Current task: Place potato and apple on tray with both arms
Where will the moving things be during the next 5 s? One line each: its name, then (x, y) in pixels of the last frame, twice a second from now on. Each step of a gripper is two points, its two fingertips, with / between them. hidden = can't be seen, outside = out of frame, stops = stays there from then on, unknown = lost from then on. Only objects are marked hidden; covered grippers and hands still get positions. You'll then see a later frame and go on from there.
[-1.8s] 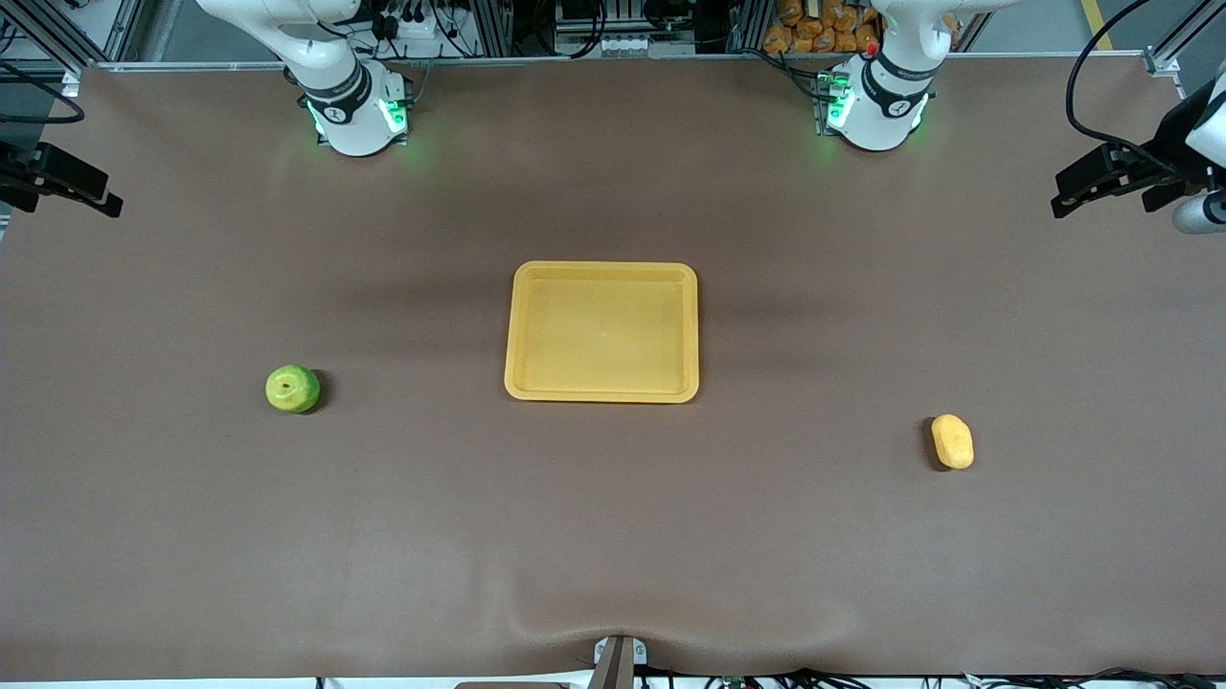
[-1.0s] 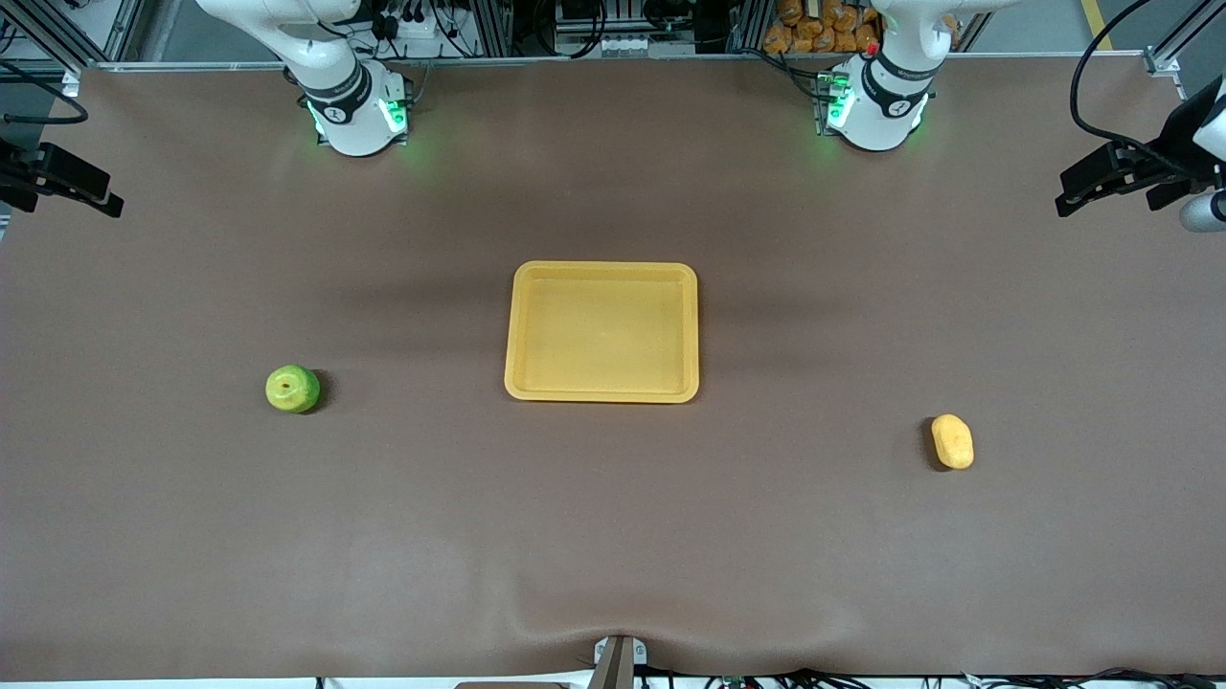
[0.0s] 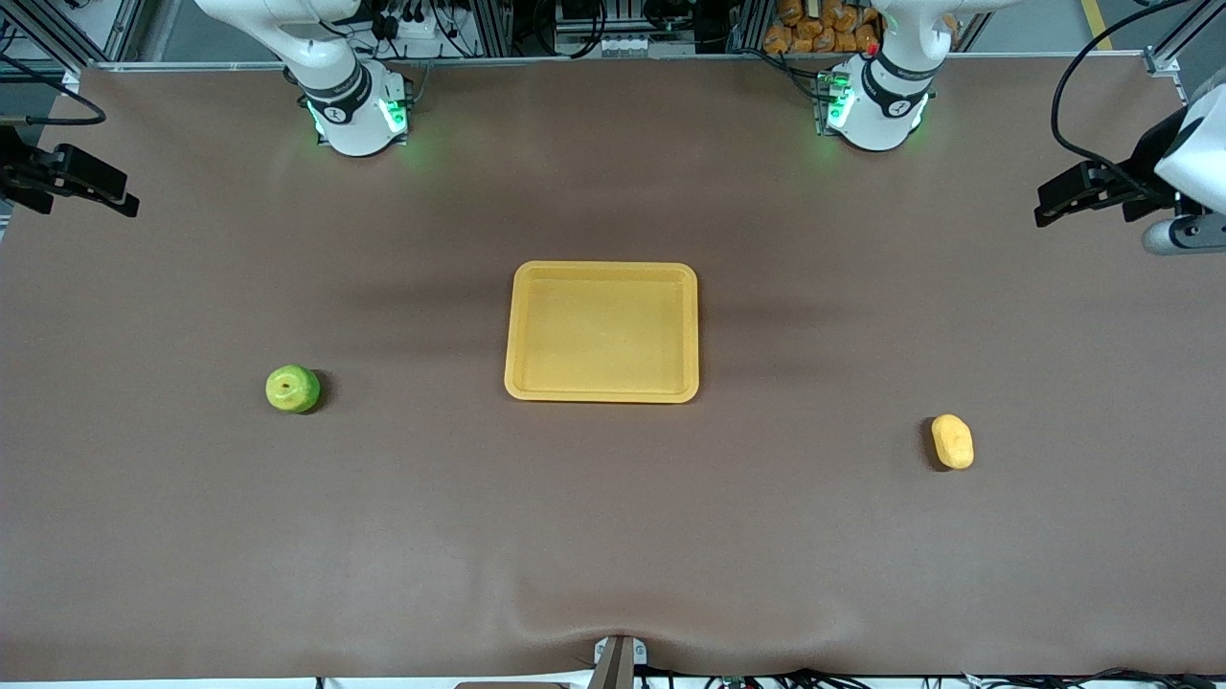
robot's left gripper: (1047, 225)/(1131, 219) (1026, 259)/(1104, 253) (1009, 284)/(1083, 279) (1002, 310)/(1073, 304) (998, 339)/(1067, 332) (995, 373)/(1060, 364) (980, 418)/(1040, 410) (963, 431)/(1021, 424) (942, 443)/(997, 436) stops
robot's right gripper: (54, 206)/(134, 209) (54, 206)/(134, 209) (54, 205)/(134, 208) (54, 205)/(134, 208) (54, 205)/(134, 208) (108, 239)/(184, 238) (215, 314)/(285, 306) (248, 356)/(312, 349) (242, 369)/(298, 366) (239, 402)/(292, 392) (255, 396)/(305, 385)

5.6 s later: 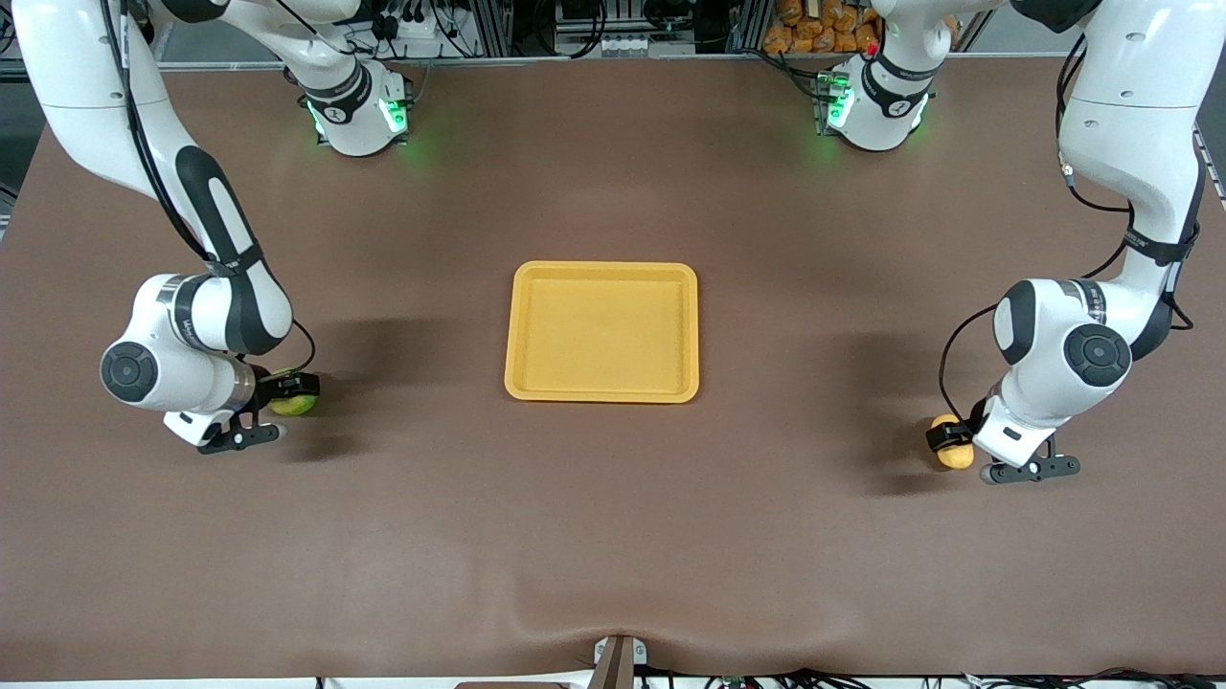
green apple: (293, 390) (322, 384) (350, 377) (403, 363) (474, 345) (523, 336) (540, 339) stops
yellow potato: (952, 442) (954, 444) (957, 445) (958, 440) (944, 419) (885, 397) (793, 379) hidden hidden hidden hidden
robot's left gripper: (941, 450)/(989, 443) (941, 454)/(980, 448) (946, 457)/(975, 453) (950, 454)/(980, 450) (941, 431)/(972, 427) (878, 407)/(910, 406) (772, 387)/(803, 389) (698, 374)/(729, 377) (656, 371)/(686, 373) stops
robot's right gripper: (268, 399)/(312, 390) (263, 403)/(307, 393) (297, 387)/(342, 374) (380, 371)/(425, 363) (451, 342)/(497, 344) (501, 335)/(545, 339) (513, 330)/(561, 335) (499, 331)/(548, 338) (389, 336)/(444, 343) (199, 320)/(259, 322) (123, 276)/(192, 278)

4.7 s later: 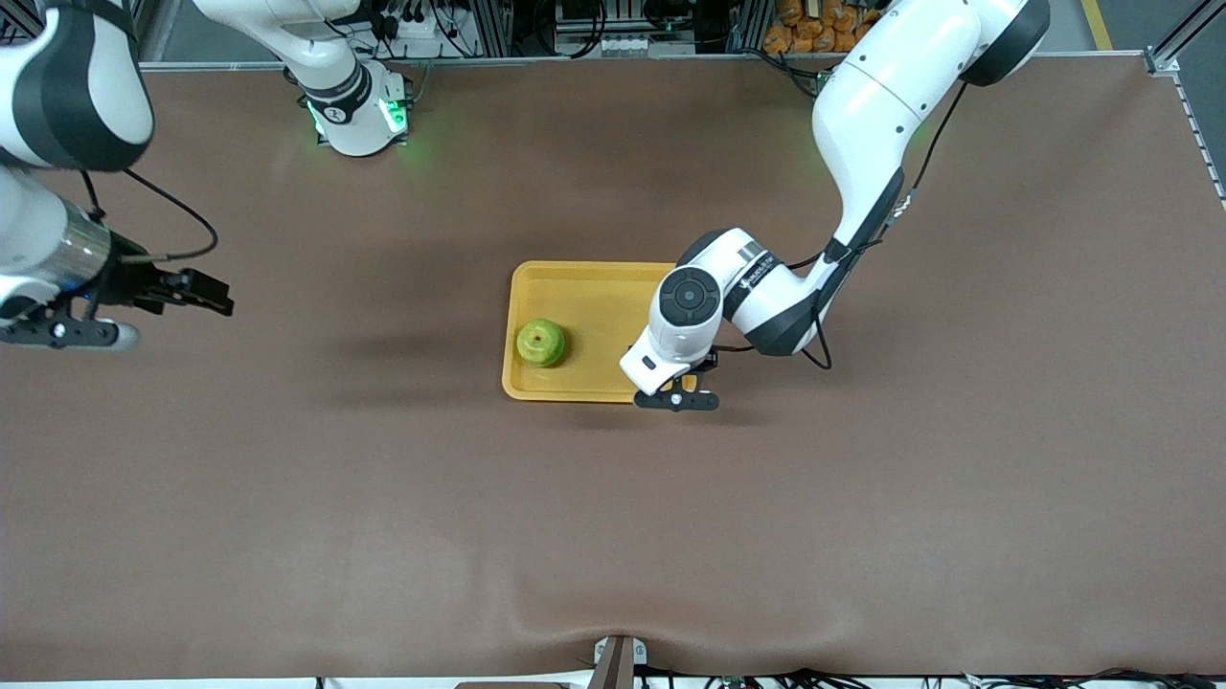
robot's left gripper: (655, 372)/(683, 373) (654, 372)/(682, 372) (651, 373)/(690, 374) (645, 376)/(697, 377) (674, 382)/(732, 379) (772, 365)/(837, 354) (901, 312)/(973, 290) (987, 276)/(1067, 257) (1036, 271)/(1119, 254) (1037, 264)/(1122, 248) (1055, 250)/(1139, 235)
robot's right gripper: (162, 307)/(227, 308) (107, 263)/(178, 265) (78, 255)/(154, 257) (68, 213)/(142, 217) (39, 206)/(114, 212) (37, 228)/(111, 233) (33, 232)/(108, 237) stops

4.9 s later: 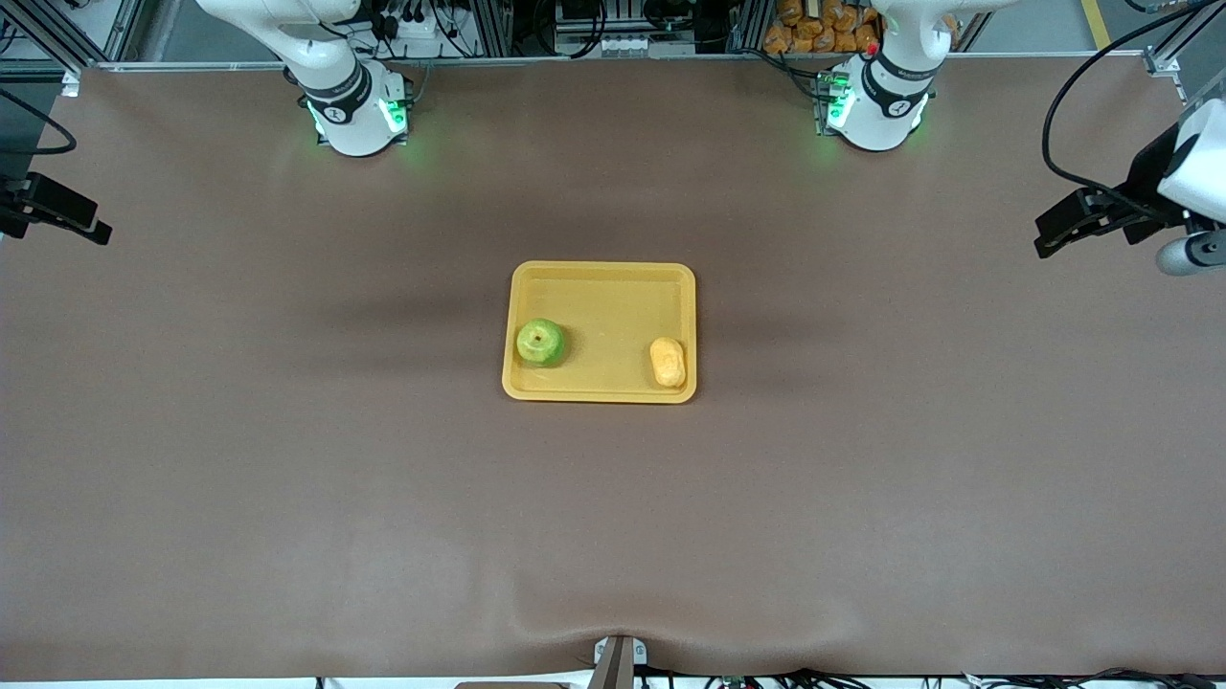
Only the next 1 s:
robot's left gripper: (1050, 256)/(1134, 241) (1052, 229)/(1136, 214) (1047, 222)/(1134, 215)

